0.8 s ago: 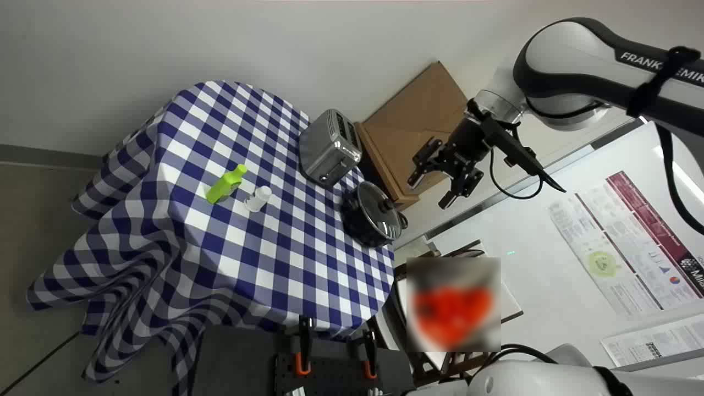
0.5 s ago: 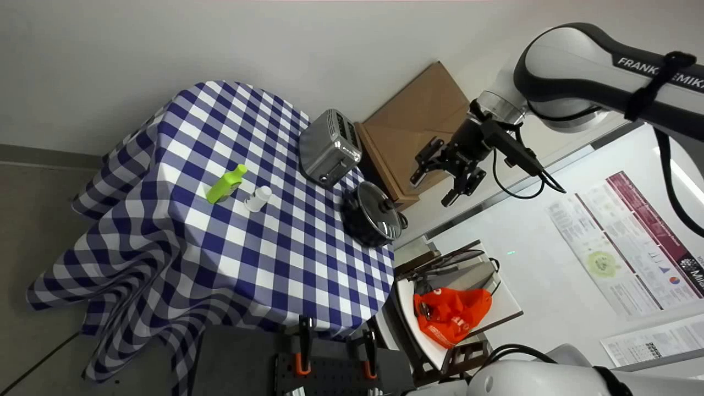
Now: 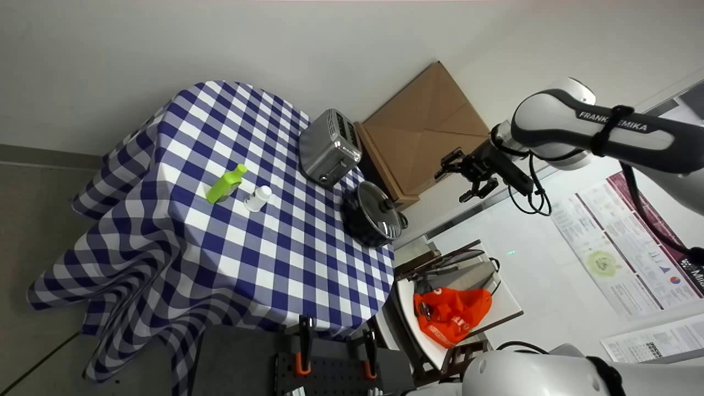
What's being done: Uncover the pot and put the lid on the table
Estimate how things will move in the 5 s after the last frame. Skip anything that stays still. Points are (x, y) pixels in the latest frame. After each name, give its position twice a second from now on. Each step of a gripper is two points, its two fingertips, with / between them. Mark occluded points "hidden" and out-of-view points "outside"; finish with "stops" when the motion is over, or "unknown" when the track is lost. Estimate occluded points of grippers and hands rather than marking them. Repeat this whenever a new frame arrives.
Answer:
glass pot lid with black knob: (380, 210) (380, 210) (380, 210) (380, 210) (380, 210) (379, 210) (385, 200) (391, 187) (378, 190) (349, 200) (334, 217)
gripper: (460, 200)/(437, 182) (439, 210)/(422, 191) (410, 206)/(395, 187) (398, 212)/(384, 193) (396, 211)/(382, 194) (392, 210)/(384, 201) (394, 204)/(386, 195) (413, 183)/(404, 174) (395, 188)/(384, 180) (361, 192)/(349, 187) (351, 211)/(338, 206)

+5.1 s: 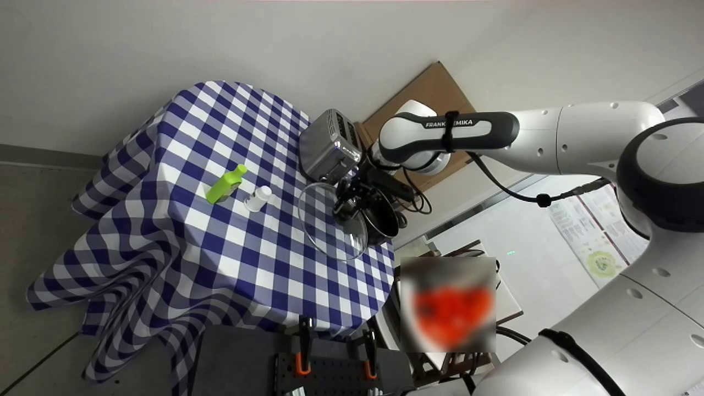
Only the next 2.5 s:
glass pot lid with black knob: (332, 222) (327, 234) (324, 244) stops
gripper: (349, 217)/(336, 212) (343, 227)/(329, 223) (340, 241)/(327, 237) (343, 241)/(324, 236) (355, 234)/(331, 226) (392, 207)/(370, 193)

